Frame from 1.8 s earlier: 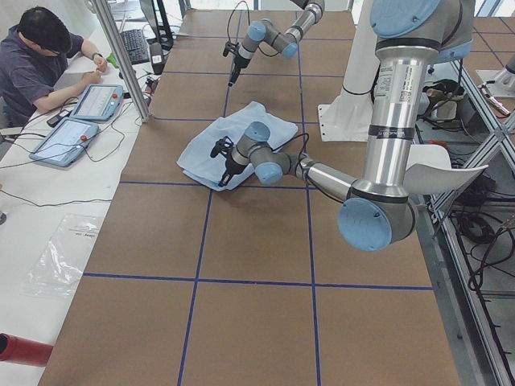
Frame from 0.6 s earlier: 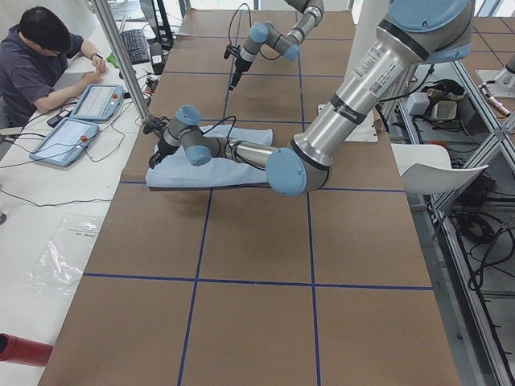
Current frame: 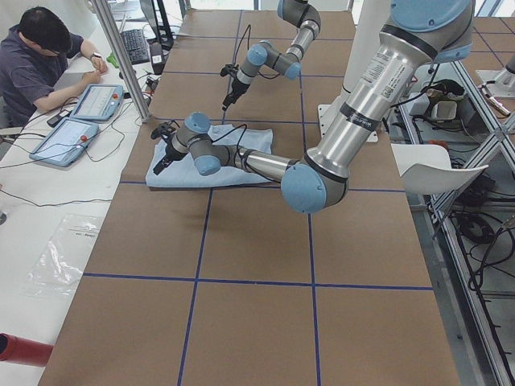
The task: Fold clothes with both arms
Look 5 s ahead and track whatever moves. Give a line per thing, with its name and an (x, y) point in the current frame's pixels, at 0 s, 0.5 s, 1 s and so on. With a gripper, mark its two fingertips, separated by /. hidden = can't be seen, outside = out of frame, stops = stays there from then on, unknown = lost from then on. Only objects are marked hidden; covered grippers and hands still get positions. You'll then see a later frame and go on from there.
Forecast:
light blue shirt: (209, 158) (209, 158) (209, 158) (209, 158) (213, 153) (223, 143) (233, 132) (239, 124) (240, 120) stops
robot's left gripper: (156, 173)/(170, 161) (158, 175)/(171, 163) (160, 177)/(173, 165) (160, 177)/(174, 165) (161, 178)/(174, 166) (162, 180)/(175, 168) (162, 181)/(175, 169) (162, 180)/(175, 168) (163, 178)/(176, 166) (174, 167)/(187, 153) (212, 149)/(222, 133)
robot's right gripper: (223, 110)/(232, 103) (224, 122)/(232, 118) (225, 126)/(231, 123) (228, 128)/(233, 125) (230, 126)/(230, 126) (232, 121)/(232, 121) (245, 102)/(245, 102) (254, 89)/(254, 89) (255, 88)/(255, 88) (252, 85)/(255, 81) (253, 76)/(258, 70)

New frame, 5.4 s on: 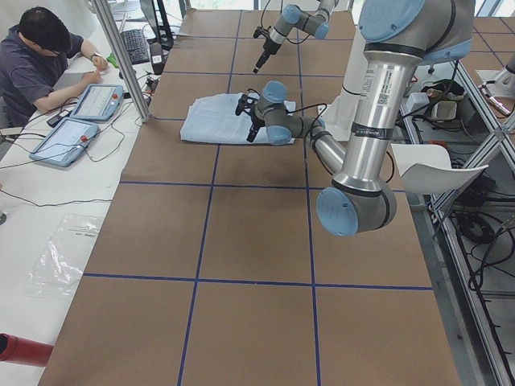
robot's left gripper: (251, 140)/(258, 123) (279, 144)/(282, 128) (292, 144)/(294, 133) (292, 142)/(293, 133) (286, 143)/(287, 134) (284, 145)/(285, 136) (284, 142)/(285, 136) (284, 138)/(284, 138) stops
robot's right gripper: (254, 74)/(259, 68) (255, 73)/(259, 69) (256, 72)/(259, 68) (256, 73)/(259, 69) (255, 74)/(259, 70) (255, 75)/(259, 71) (255, 75)/(259, 71) (255, 74)/(259, 70) (261, 85)/(269, 82) (274, 100)/(283, 97) (281, 109)/(290, 104)

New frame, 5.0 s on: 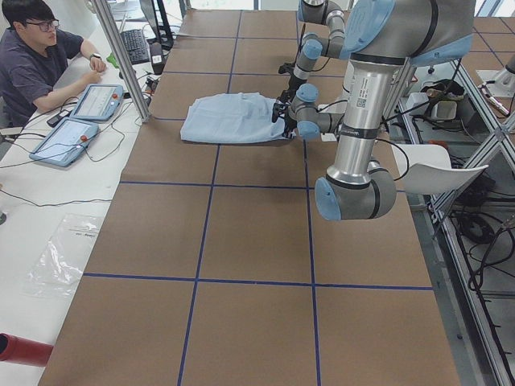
light blue shirt: (237, 119) (237, 119) (237, 119) (237, 119) (237, 119) (236, 118) (236, 117) (246, 118) (257, 120) (262, 121) (261, 123)
robot's left gripper: (284, 136)/(284, 136) (284, 135)/(284, 135) (284, 135)/(284, 134) (284, 134)/(284, 134) (284, 134)/(284, 134) (284, 134)/(284, 134) (289, 120)/(289, 119) (300, 95)/(300, 95) (293, 89)/(293, 89) (266, 106)/(266, 106) (246, 128)/(246, 128)
robot's right gripper: (281, 109)/(290, 104) (285, 112)/(294, 108) (284, 115)/(293, 110) (281, 118)/(290, 114) (279, 115)/(284, 114) (280, 113)/(280, 112) (277, 106)/(278, 106) (287, 80)/(288, 80) (289, 74)/(289, 74) (269, 87)/(269, 87) (250, 103)/(250, 103)

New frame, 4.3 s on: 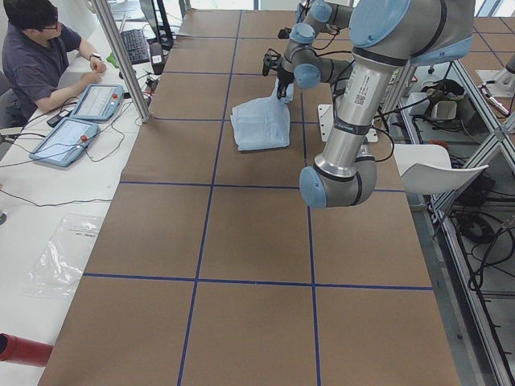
robot's left gripper: (278, 98)/(278, 98) (252, 120)/(252, 119) (243, 133)/(243, 133) (243, 133)/(243, 133) (244, 134)/(244, 134) (244, 131)/(246, 126) (251, 139)/(255, 125) (257, 147)/(262, 134) (239, 149)/(243, 137) (213, 154)/(217, 142) (206, 150)/(212, 138)
robot's right gripper: (279, 81)/(279, 81) (256, 96)/(256, 96) (245, 109)/(246, 109) (241, 109)/(241, 108) (238, 109)/(239, 109) (233, 108)/(239, 104) (233, 94)/(238, 88) stops

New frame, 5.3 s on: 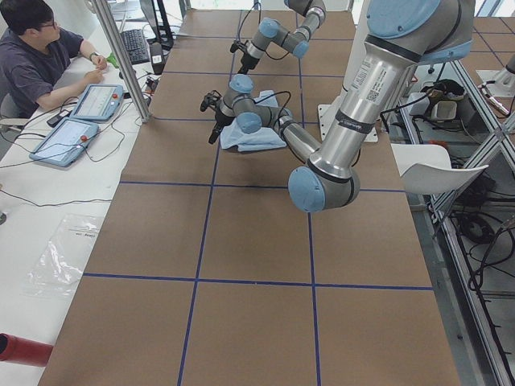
robot's left gripper: (211, 143)/(218, 130) (206, 151)/(219, 138) (198, 190)/(216, 176) (213, 250)/(228, 229) (216, 273)/(227, 247) (229, 284)/(237, 255) stops
robot's right gripper: (232, 89)/(237, 83) (231, 66)/(234, 56) (237, 30)/(235, 21) (260, 14)/(257, 6) (265, 10)/(265, 2) stops

